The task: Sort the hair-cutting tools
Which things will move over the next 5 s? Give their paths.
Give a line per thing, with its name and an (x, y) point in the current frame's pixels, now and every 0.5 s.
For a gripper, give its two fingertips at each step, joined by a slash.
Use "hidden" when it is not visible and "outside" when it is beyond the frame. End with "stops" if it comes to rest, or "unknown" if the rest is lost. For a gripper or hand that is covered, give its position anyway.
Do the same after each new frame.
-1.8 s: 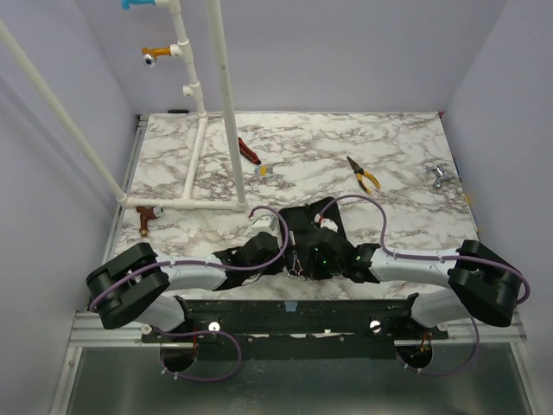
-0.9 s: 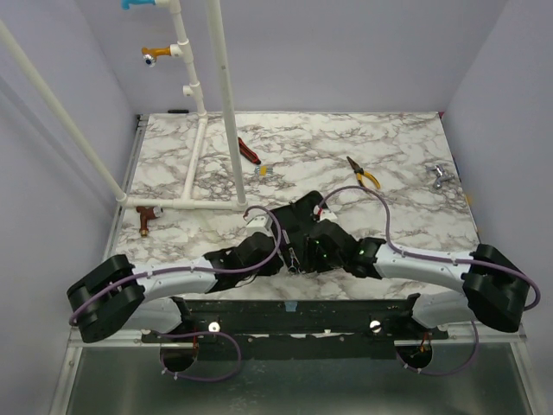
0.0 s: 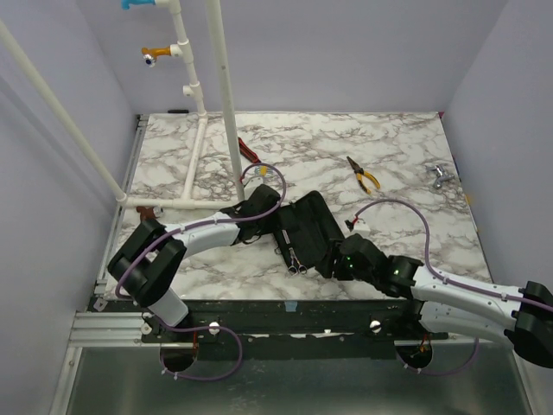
black zip case: (309, 231) (314, 238) (327, 265) stops
silver thinning shears: (292, 255) (299, 265) (307, 289) stops
small silver scissors: (279, 239) hidden hidden hidden (287, 256) (287, 256) (279, 250) (268, 243) (262, 243) (257, 242) (257, 242)
robot's left gripper: (265, 226)/(279, 223) (280, 245)/(281, 244) (293, 261)/(295, 261) (284, 251)/(299, 251) (274, 234)/(287, 232) (279, 245)/(287, 245) (280, 241)/(282, 241) (261, 230)/(263, 230) (260, 227)/(274, 227) (291, 229)/(306, 237) (300, 230)/(310, 237)
robot's right gripper: (317, 266)/(332, 267) (324, 266)/(338, 268) (327, 263)/(342, 266) (331, 259)/(345, 263) (331, 260)/(346, 264) (331, 260)/(346, 264) (331, 260)/(346, 263) (332, 260)/(347, 263) (331, 257)/(347, 260) (329, 260)/(345, 262) (328, 261)/(343, 262)

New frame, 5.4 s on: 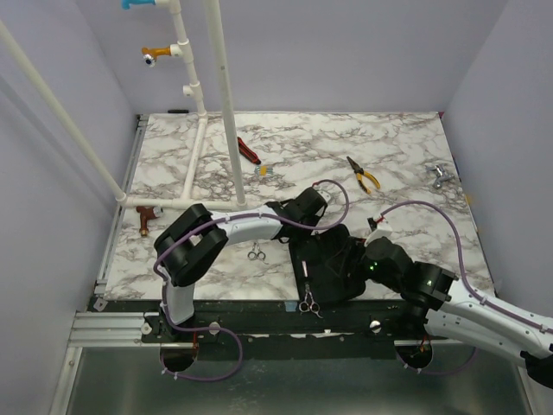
black zip case: (327, 264) (312, 259) (306, 256) (307, 254) (309, 252) (311, 249) (310, 250) (310, 255) stops
silver thinning shears: (308, 290) (307, 290) (307, 290) (309, 287) (313, 283) (317, 278) (323, 275) (323, 277) (321, 281) stops
robot's left gripper: (304, 236)/(304, 236) (275, 244)/(275, 244) (273, 246)/(273, 246) (272, 244)/(273, 244) (274, 242)/(274, 242) (275, 244)/(275, 244) (273, 252)/(274, 252) (273, 255)/(273, 255) stops
robot's right gripper: (328, 261)/(343, 262) (325, 261)/(341, 262) (331, 257)/(348, 261) (336, 251)/(354, 257) (338, 263)/(357, 270) (340, 248)/(351, 251) (328, 236)/(348, 239) (330, 244)/(349, 247) (334, 246)/(352, 250) (323, 266)/(340, 268) (327, 280)/(343, 282)

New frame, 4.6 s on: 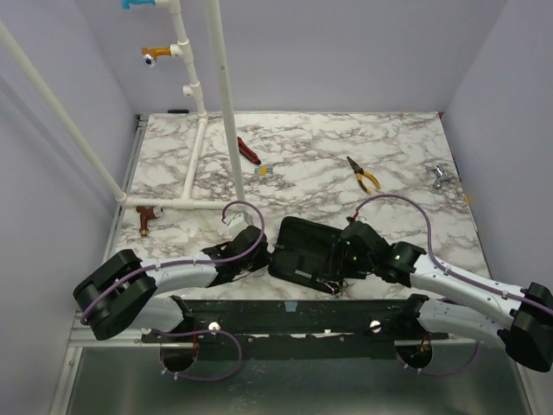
robot's right gripper: (323, 270)/(340, 272) (329, 282)/(343, 283) (331, 283)/(340, 284) (333, 284)/(339, 284) (331, 284)/(340, 284) (333, 279)/(337, 279) (329, 272)/(332, 272) (329, 270)/(329, 270) (322, 268)/(335, 268) (314, 276)/(331, 271) (310, 276)/(328, 269)

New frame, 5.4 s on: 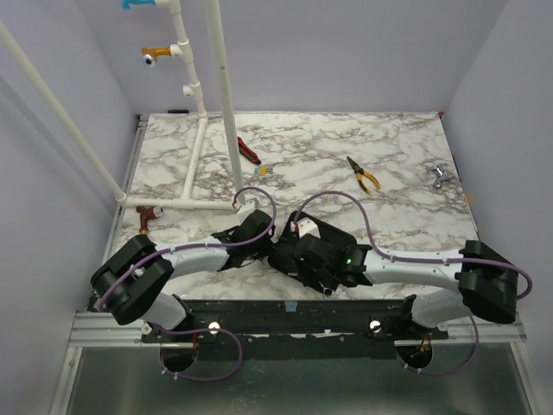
robot's right gripper: (299, 273)/(312, 266) (299, 273)/(305, 268) (300, 268)/(302, 267) (298, 268)/(303, 265) (298, 266)/(298, 266) (291, 271)/(296, 266) (305, 262)/(321, 260) (325, 279)/(338, 280) (320, 282)/(333, 283) stops

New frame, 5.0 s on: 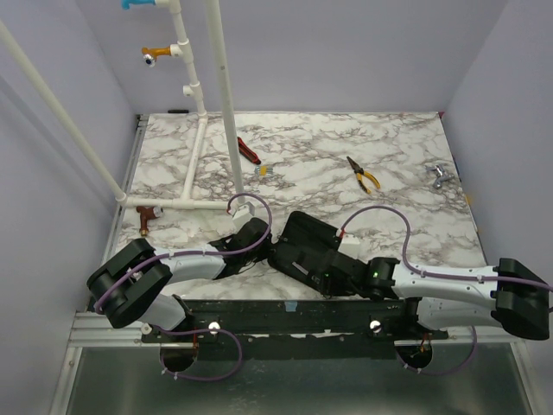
robot's right gripper: (320, 286)/(333, 286) (319, 285)/(332, 285) (324, 281)/(331, 280) (323, 276)/(328, 275) (322, 277)/(327, 276) stops

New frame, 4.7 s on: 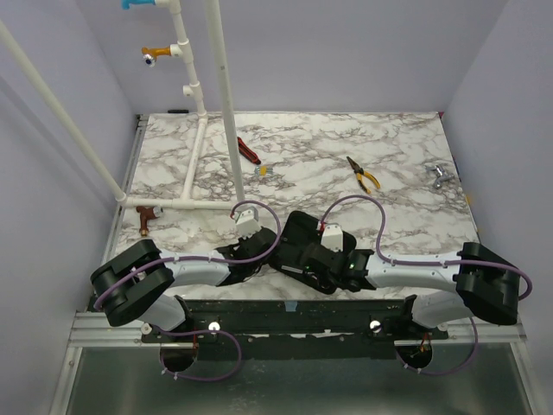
robot's right gripper: (318, 275)/(323, 275) (314, 274)/(321, 274) (315, 275)/(321, 274) (315, 275)/(319, 274) (314, 275)/(319, 274) (313, 276)/(318, 275) (313, 276)/(318, 275) (304, 275)/(310, 274) (308, 278)/(313, 277) (317, 284)/(322, 284) (318, 282)/(326, 282)

